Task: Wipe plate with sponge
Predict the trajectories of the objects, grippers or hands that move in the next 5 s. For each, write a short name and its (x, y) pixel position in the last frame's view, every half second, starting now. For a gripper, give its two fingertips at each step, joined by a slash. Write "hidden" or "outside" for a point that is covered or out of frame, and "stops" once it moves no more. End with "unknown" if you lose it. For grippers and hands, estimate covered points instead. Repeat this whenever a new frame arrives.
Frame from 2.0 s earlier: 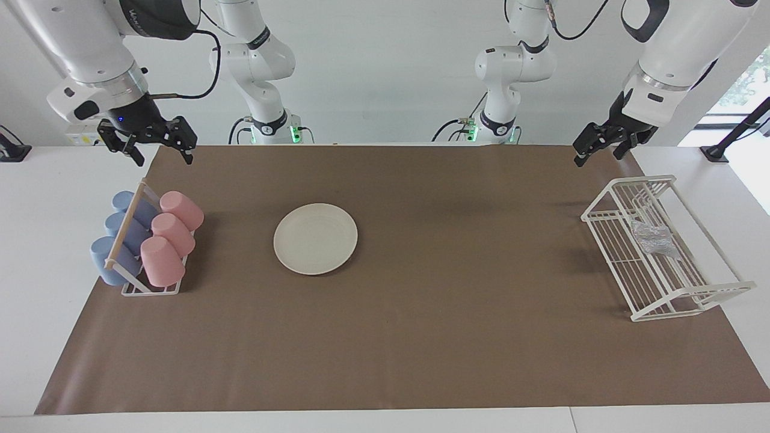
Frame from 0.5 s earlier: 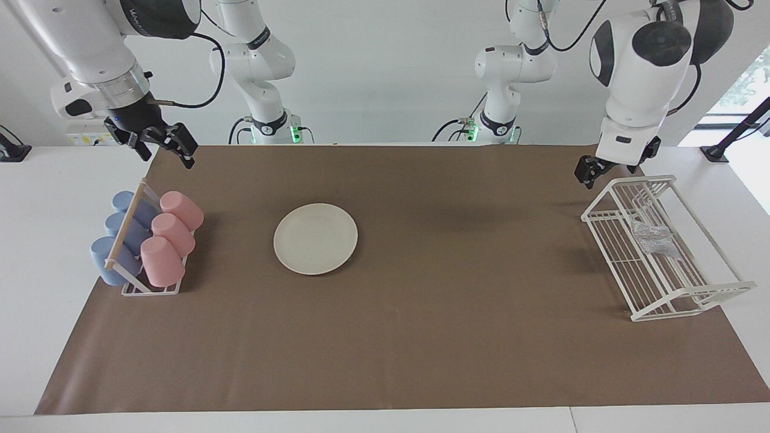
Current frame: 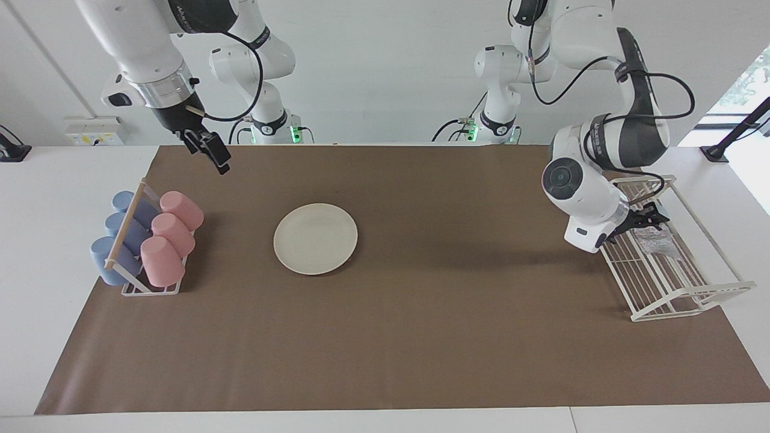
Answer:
silver mesh sponge: (654, 238) (657, 240) (663, 242) (665, 241) (641, 222) (574, 190) (509, 180) (438, 166) (422, 163) (412, 161) (410, 160)
robot's left gripper: (615, 238)/(657, 225) (629, 245)/(671, 233) (645, 243)/(660, 238) (653, 241)/(655, 240) (629, 216)/(631, 215) (583, 187)/(585, 186) (522, 178)/(523, 178) (450, 159)/(450, 160) (429, 155)/(429, 157) stops
robot's right gripper: (196, 152)/(224, 171) (265, 148)/(277, 174) (311, 140)/(320, 166) (322, 137)/(331, 163) (328, 135)/(338, 161) (337, 134)/(348, 159) (340, 140)/(350, 165) (356, 137)/(363, 160) (361, 135)/(366, 160) (381, 129)/(389, 154) (389, 133)/(399, 158)

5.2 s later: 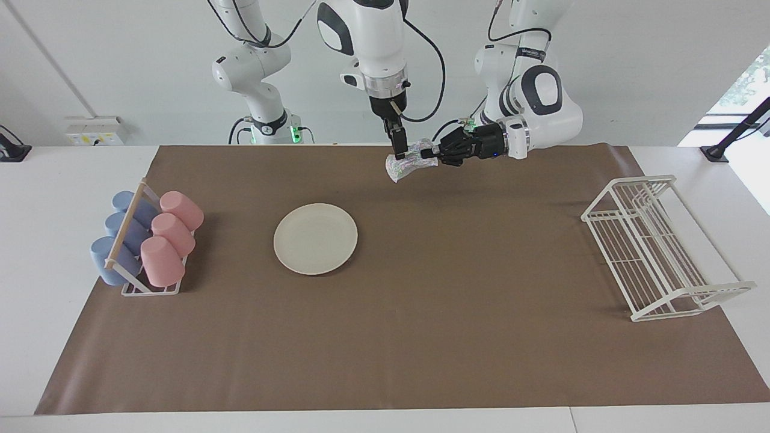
silver mesh sponge: (410, 160) (410, 160) (410, 160) (410, 160) (410, 160) (400, 164) (370, 178) (332, 200) (310, 225) (313, 243) (311, 255)
robot's left gripper: (424, 156)/(424, 157) (424, 156)/(424, 157) (424, 156)/(424, 157) (423, 156)/(423, 157) (422, 155)/(422, 157) (432, 150)/(432, 166) (454, 152)/(462, 164) (479, 159)/(502, 165) (531, 153)/(564, 150) (553, 143)/(590, 138) (557, 159)/(593, 154)
robot's right gripper: (391, 133)/(401, 158) (395, 139)/(405, 165) (401, 144)/(410, 170) (405, 152)/(411, 167) (408, 161)/(409, 164) (406, 160)/(407, 163) (359, 183)/(361, 185) (334, 200)/(337, 202) (305, 221)/(308, 222) (315, 237)/(318, 238) (314, 253)/(317, 253)

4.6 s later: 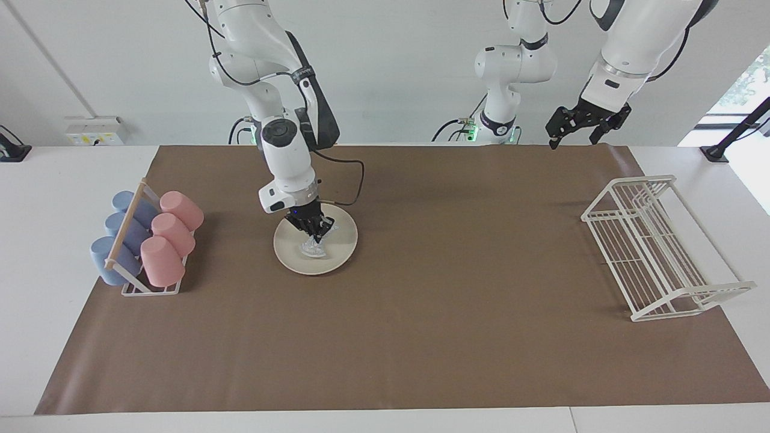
silver mesh sponge: (314, 245) (311, 257) (329, 247) (330, 245) (310, 251) (318, 247) (324, 245) (307, 251) (327, 242) (343, 223) (374, 195)
robot's left gripper: (554, 145)/(592, 140) (558, 159)/(594, 154) (558, 159)/(594, 154) (559, 159)/(594, 154) (559, 159)/(594, 154) (559, 159)/(594, 154) (559, 159)/(594, 154) (559, 159)/(594, 154) (558, 159)/(594, 154) (558, 159)/(594, 154) (536, 151)/(566, 152)
robot's right gripper: (315, 240)/(318, 241) (312, 254)/(316, 254) (319, 251)/(322, 252) (339, 237)/(343, 238) (300, 251)/(303, 252) (324, 243)/(327, 244) (331, 240)/(334, 241) (303, 250)/(306, 251) (337, 238)/(339, 239) (341, 223)/(343, 225) (370, 198)/(372, 201)

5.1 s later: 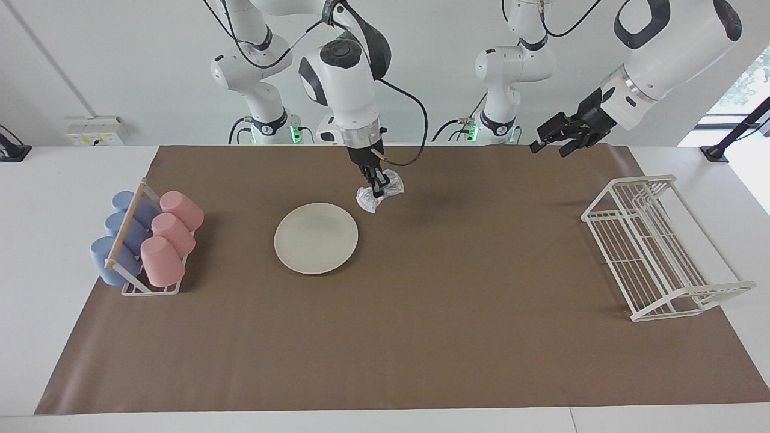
silver mesh sponge: (380, 190) (407, 168) (408, 159) (406, 160) (406, 162) (405, 164) (406, 165) (407, 166) (417, 170) (444, 179) (492, 187)
robot's left gripper: (534, 149)/(562, 152) (507, 148)/(520, 161) (481, 148)/(486, 167) (447, 141)/(451, 163) (427, 138)/(432, 161) (413, 142)/(418, 161) (413, 151)/(413, 153) (414, 151)/(414, 152) (417, 152)/(417, 154) (446, 164)/(446, 165) (492, 171)/(494, 171)
robot's right gripper: (376, 194)/(378, 197) (405, 171)/(406, 174) (404, 161)/(406, 164) (404, 163)/(405, 165) (401, 166)/(402, 169) (403, 164)/(404, 167) (403, 165)/(405, 168) (403, 160)/(410, 175) (386, 159)/(404, 183) (313, 179)/(344, 195) (230, 167)/(269, 173)

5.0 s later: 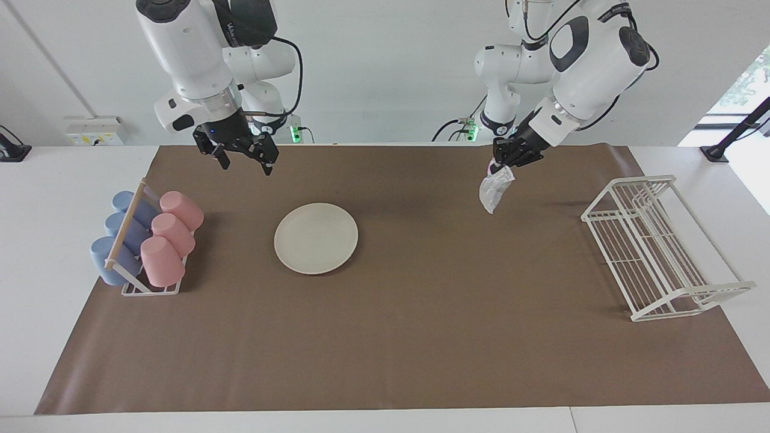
silver mesh sponge: (496, 188) (561, 184) (625, 186) (645, 215) (654, 228) (657, 236) stops
robot's left gripper: (495, 171)/(497, 171) (556, 168)/(558, 167) (617, 170)/(620, 169) (639, 199)/(641, 198) (645, 218)/(648, 217) (643, 225)/(645, 224) (631, 232)/(652, 220) (608, 239)/(643, 219) (600, 220)/(633, 198) (608, 174)/(638, 158) (580, 150)/(614, 141)
robot's right gripper: (227, 167)/(267, 172) (199, 174)/(242, 168) (181, 174)/(224, 167) (182, 174)/(224, 166) (178, 188)/(220, 181) (169, 169)/(212, 166) stops

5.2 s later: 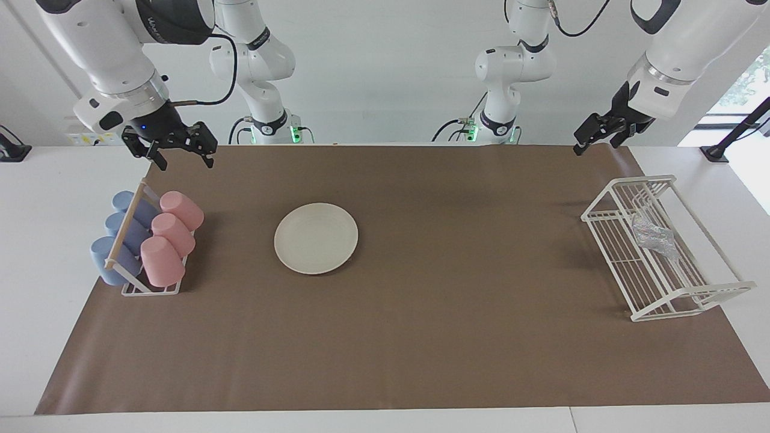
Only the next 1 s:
robot's left gripper: (579, 151)/(613, 144) (582, 166)/(616, 157) (583, 167)/(617, 159)

